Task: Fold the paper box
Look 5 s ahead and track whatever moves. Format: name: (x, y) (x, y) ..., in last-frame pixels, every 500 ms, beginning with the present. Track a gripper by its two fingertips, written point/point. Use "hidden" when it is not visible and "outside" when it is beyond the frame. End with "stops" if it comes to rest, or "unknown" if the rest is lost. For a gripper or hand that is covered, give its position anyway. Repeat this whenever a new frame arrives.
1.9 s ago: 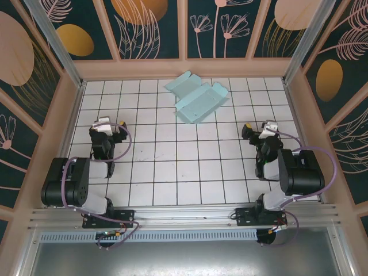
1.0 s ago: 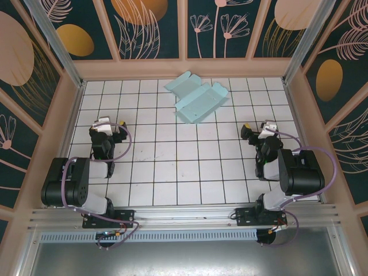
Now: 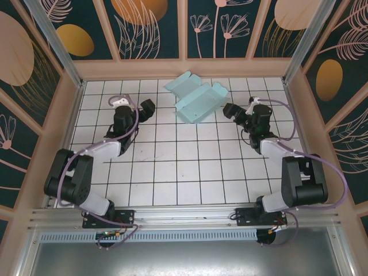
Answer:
light blue paper box: (197, 98) (197, 98) (197, 98) (196, 103) (196, 117) (200, 121) (194, 119) (185, 126) stops
robot's left gripper: (136, 110)/(150, 102) (166, 111)/(171, 103) (173, 113)/(176, 107) (172, 117)/(172, 117) (177, 134)/(178, 131) (165, 131)/(174, 116) (157, 109)/(172, 99) (165, 113)/(181, 107) (171, 127)/(179, 124) stops
robot's right gripper: (227, 106)/(240, 112) (222, 113)/(234, 120) (223, 115)/(235, 122) (227, 114)/(239, 124) (220, 126)/(228, 138) (214, 129)/(216, 134) (214, 124)/(214, 124) (208, 120)/(215, 121) (212, 122)/(220, 125) (212, 123)/(212, 123) (210, 121)/(214, 122)

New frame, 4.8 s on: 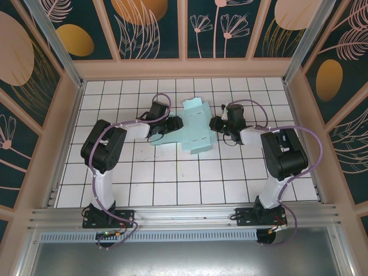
robot's left gripper: (171, 128)/(180, 124) (171, 128)/(180, 124) (165, 123)/(179, 116) (154, 117)/(167, 107) (154, 107)/(168, 101) (160, 101)/(174, 101) (165, 113)/(175, 113) (172, 113)/(179, 113) (177, 120)/(184, 122) (172, 113)/(183, 116) (170, 113)/(181, 113)
robot's right gripper: (211, 122)/(212, 122) (210, 123)/(212, 124) (214, 120)/(214, 120) (215, 118)/(215, 118) (212, 120)/(212, 120) (206, 116)/(206, 116) (205, 117)/(205, 117) stops

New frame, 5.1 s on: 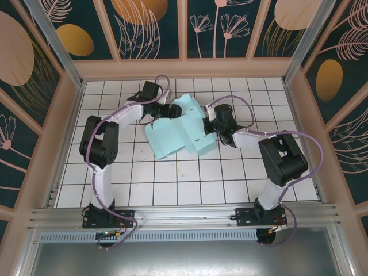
light blue paper box: (183, 128) (183, 129) (182, 130) (182, 131) (181, 132) (180, 133) (179, 134) (178, 133) (176, 131) (179, 130) (182, 130)
robot's left gripper: (167, 113)/(180, 113) (175, 111)/(182, 111) (179, 118)/(185, 118) (177, 128)/(183, 129) (174, 117)/(183, 118) (183, 82)/(196, 83) (183, 108)/(192, 108) (188, 111)/(196, 111) (191, 109)/(196, 108) (178, 108)/(192, 106) (148, 99)/(164, 95)
robot's right gripper: (206, 119)/(206, 119) (205, 117)/(205, 117) (205, 119)/(205, 119) (204, 122)/(204, 122) (204, 122)/(204, 122) (201, 122)/(201, 122) (200, 121)/(200, 121) (198, 118)/(198, 118) (198, 117)/(198, 117) (201, 118)/(201, 118) (202, 119)/(202, 119)

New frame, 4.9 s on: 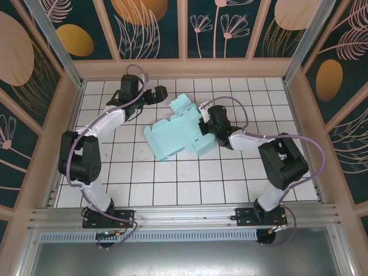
light blue paper box: (181, 129) (184, 130) (184, 133) (184, 137) (184, 139) (185, 136) (187, 133) (186, 134) (183, 139) (182, 141) (182, 142)
robot's left gripper: (149, 96)/(165, 92) (147, 101)/(163, 97) (147, 102)/(163, 98) (147, 102)/(163, 98) (147, 102)/(163, 98) (148, 102)/(164, 98) (147, 102)/(162, 97) (147, 106)/(162, 101) (141, 112)/(154, 105) (153, 119)/(160, 114) (160, 124)/(166, 120)
robot's right gripper: (203, 118)/(203, 118) (207, 117)/(207, 117) (206, 128)/(208, 128) (204, 131)/(208, 130) (206, 133)/(206, 133) (207, 128)/(207, 128) (207, 119)/(207, 119) (208, 117)/(208, 117) (195, 122)/(195, 122) stops

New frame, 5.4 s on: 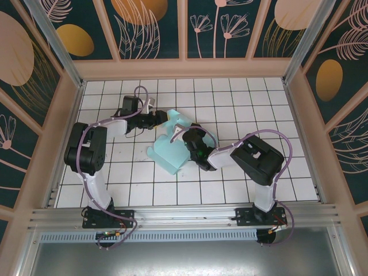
light blue paper box: (182, 143) (182, 143) (181, 143) (181, 143) (181, 143) (181, 142) (183, 141) (184, 139) (185, 137) stops
robot's left gripper: (163, 122)/(169, 119) (161, 111)/(170, 109) (170, 117)/(176, 118) (169, 122)/(175, 124) (164, 110)/(171, 111) (174, 118)/(178, 120) (171, 122)/(176, 124) (169, 123)/(173, 125) (168, 124)/(172, 126) (159, 120)/(166, 121) (156, 128)/(162, 127)
robot's right gripper: (194, 124)/(194, 124) (195, 124)/(195, 124) (195, 124)/(195, 124) (194, 122)/(194, 122) (194, 122)/(194, 122) (194, 123)/(194, 123) (194, 123)/(194, 123) (195, 122)/(195, 122) (195, 117)/(195, 117) stops

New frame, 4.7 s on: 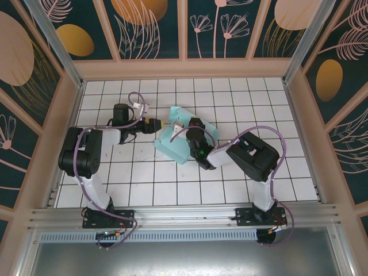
robot's left gripper: (156, 122)/(163, 123) (159, 132)/(166, 132) (161, 131)/(163, 131) (159, 131)/(163, 130) (154, 130)/(159, 128) (148, 108)/(156, 107) (157, 112)/(163, 113) (164, 116)/(169, 118) (166, 119)/(171, 121) (170, 121)/(174, 123) (173, 121)/(176, 123)

